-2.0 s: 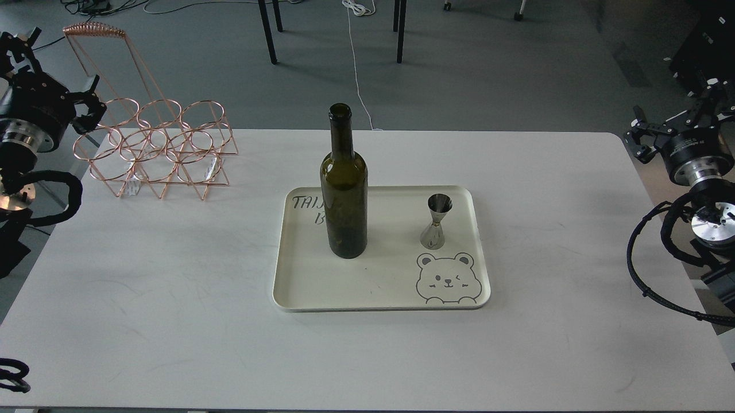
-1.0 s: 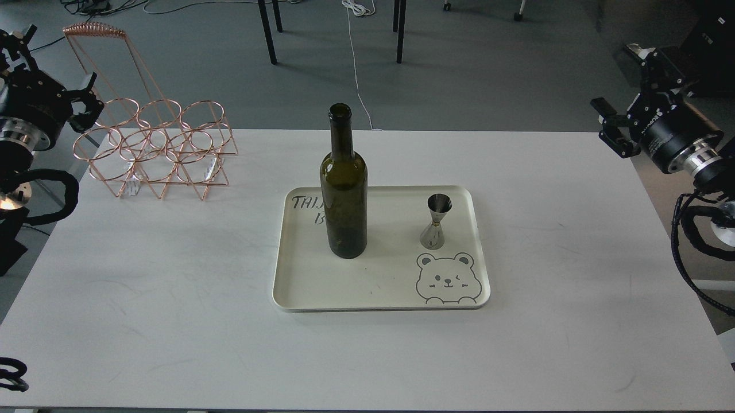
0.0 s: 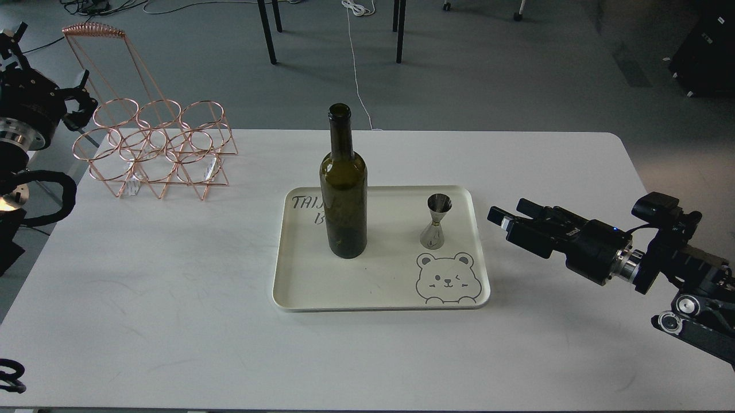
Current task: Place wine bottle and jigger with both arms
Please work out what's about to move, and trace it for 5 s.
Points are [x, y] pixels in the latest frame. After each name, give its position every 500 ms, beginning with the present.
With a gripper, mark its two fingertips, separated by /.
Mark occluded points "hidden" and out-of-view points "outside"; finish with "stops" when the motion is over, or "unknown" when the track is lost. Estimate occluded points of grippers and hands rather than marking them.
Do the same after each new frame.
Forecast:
steel jigger: [436, 221] [436, 221] [436, 221] [436, 221] [434, 216] [479, 170] [556, 192] [565, 208] [559, 211] stops
robot's left gripper: [27, 32]/[85, 72] [24, 35]/[82, 75] [20, 34]/[78, 74] [20, 35]/[78, 75] [19, 33]/[78, 73] [6, 28]/[67, 69] [12, 28]/[71, 69] [13, 28]/[72, 69] [13, 27]/[72, 68] stops
robot's right gripper: [489, 214]/[515, 207] [453, 231]/[475, 217] [435, 227]/[453, 215] [426, 222]/[434, 217] [427, 216]/[429, 214] [476, 167]/[478, 166] [552, 192]/[555, 192] [556, 206]/[562, 205] [550, 209]/[563, 205] [552, 212]/[580, 203] [597, 196]/[634, 187]

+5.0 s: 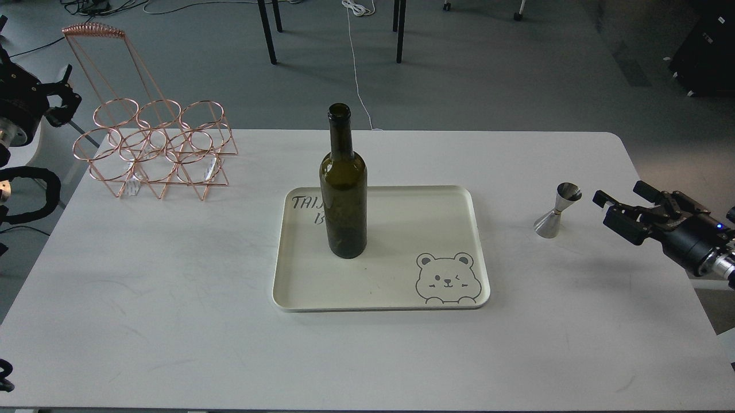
robot's left gripper: [8, 25]/[68, 67] [35, 19]/[90, 66] [77, 5]/[114, 66] [237, 86]/[216, 109] [303, 144]/[268, 120] [340, 166]/[308, 134] [354, 156]/[323, 123] [359, 141]/[334, 119] [354, 140]/[332, 120] [356, 136]/[342, 123] [351, 132]/[342, 124]
robot's right gripper: [594, 199]/[632, 190] [665, 21]/[689, 46] outside/[659, 31] outside/[708, 41] outside/[714, 49] outside/[719, 48] outside/[722, 46] outside/[725, 46] outside/[731, 46] outside/[733, 43] outside

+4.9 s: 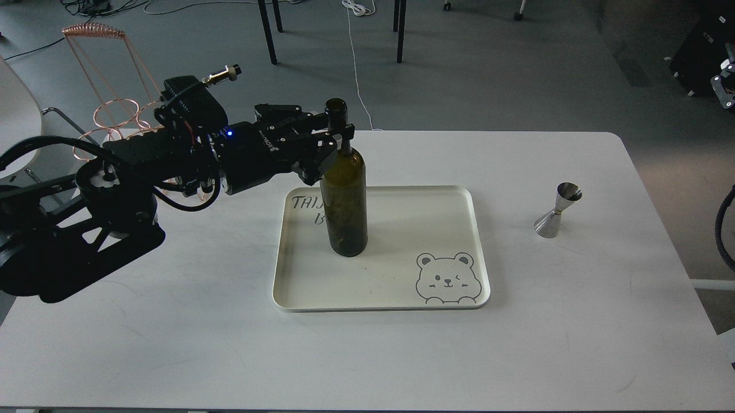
dark green wine bottle: [343, 186] [335, 166] [253, 106] [153, 60] [155, 79] [167, 85] [172, 94] [175, 104] [179, 123] stops
robot's left gripper: [354, 133]/[344, 124] [343, 114]/[336, 107] [236, 35]/[228, 28] outside [139, 8]/[130, 4] [155, 14]/[146, 10] [161, 40]/[151, 36] [165, 45]/[151, 40] [172, 54]/[152, 47] [173, 37]/[130, 32] outside

